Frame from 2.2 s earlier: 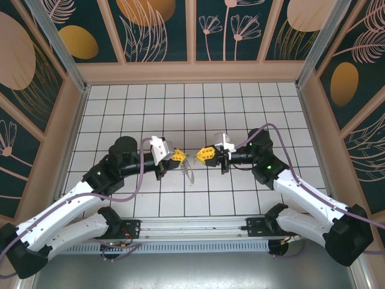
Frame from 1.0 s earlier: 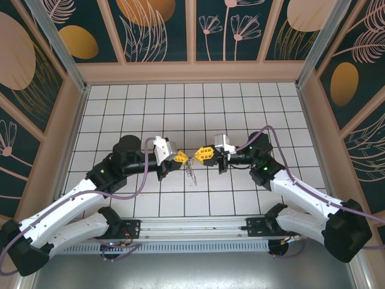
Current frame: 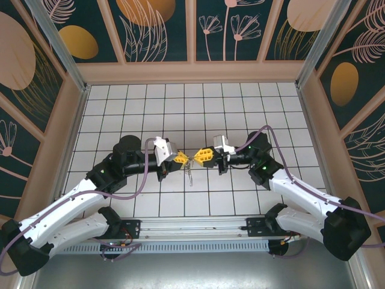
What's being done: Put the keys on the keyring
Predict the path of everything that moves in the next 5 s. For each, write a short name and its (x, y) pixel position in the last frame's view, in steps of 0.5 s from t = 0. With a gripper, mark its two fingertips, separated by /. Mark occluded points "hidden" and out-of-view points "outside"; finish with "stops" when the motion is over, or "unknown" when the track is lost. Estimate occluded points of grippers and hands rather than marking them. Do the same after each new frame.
key with yellow tag: (192, 161) (193, 163) (193, 163) (193, 163) (192, 164) (191, 165) (189, 165) (185, 165) (185, 165) (186, 167) (187, 167)
robot's right gripper: (195, 158)/(195, 158) (195, 160)/(195, 160) (195, 159)/(195, 159) (195, 160)/(195, 160) (195, 162)/(195, 161) (193, 165)/(193, 165) (194, 166)/(195, 164) (200, 162)/(201, 157) (199, 166)/(199, 160) (197, 164)/(197, 158) (196, 162)/(196, 156)

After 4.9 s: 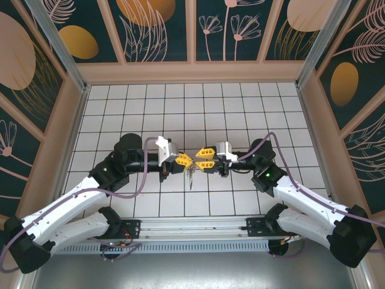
large metal keyring with small rings: (191, 175) (191, 175) (190, 172) (184, 169) (190, 167) (191, 168) (188, 171) (188, 171) (188, 171) (190, 170) (192, 171)
robot's left gripper: (192, 162)/(192, 162) (192, 162)/(192, 162) (191, 159)/(191, 159) (185, 150)/(187, 158) (187, 152)/(188, 155) (188, 156)/(188, 156) (189, 155)/(189, 155) (191, 154)/(191, 154) (191, 153)/(192, 155) (191, 156)/(191, 156) (193, 156)/(193, 156)
robot's right gripper: (196, 163)/(196, 156) (194, 164)/(194, 160) (194, 161)/(194, 161) (191, 154)/(191, 154) (191, 157)/(191, 157) (191, 157)/(191, 157) (191, 159)/(192, 153) (192, 157)/(192, 157) stops

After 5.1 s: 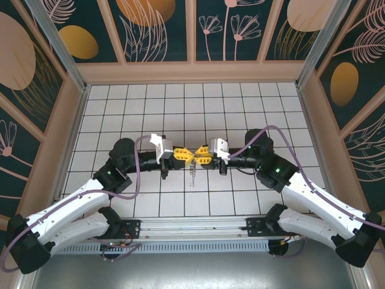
robot's left gripper: (193, 156)/(193, 156) (193, 157)/(193, 157) (193, 157)/(193, 157) (193, 157)/(193, 157) (193, 157)/(193, 157) (193, 158)/(193, 158) (193, 159)/(193, 159) (191, 145)/(193, 152) (189, 148)/(190, 153) (189, 152)/(189, 152) (190, 154)/(190, 154)
robot's right gripper: (195, 159)/(196, 154) (198, 158)/(198, 154) (198, 160)/(198, 155) (198, 158)/(198, 158) (196, 161)/(197, 154) (200, 163)/(201, 155) (196, 159)/(196, 158) (195, 151)/(195, 151) (194, 152)/(194, 152) (192, 152)/(192, 152) (193, 156)/(194, 151)

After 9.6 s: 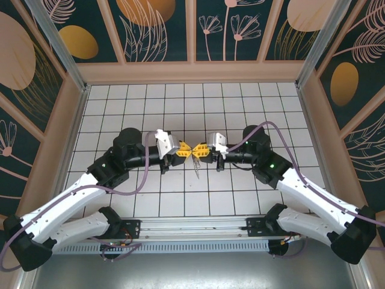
large metal keyring with small rings: (196, 166) (195, 167) (194, 168) (192, 170) (192, 169) (191, 166) (190, 164) (191, 165) (189, 166) (188, 164) (187, 162)

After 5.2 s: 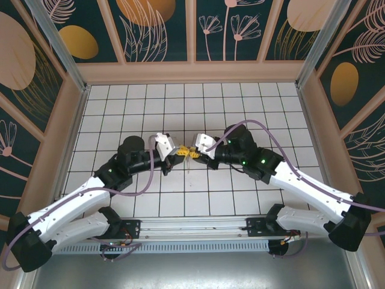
large metal keyring with small rings: (187, 161) (187, 160) (187, 158) (188, 161) (190, 165) (188, 165) (189, 168) (188, 171) (187, 173) (185, 174) (183, 173)
robot's right gripper: (191, 153)/(191, 150) (190, 153)/(190, 153) (190, 151)/(190, 151) (191, 152)/(191, 152) (191, 153)/(192, 150) (192, 157)/(192, 153) (194, 163)/(194, 159) (195, 160)/(196, 155) (192, 159)/(193, 155) (192, 158)/(192, 158) (191, 158)/(191, 158)

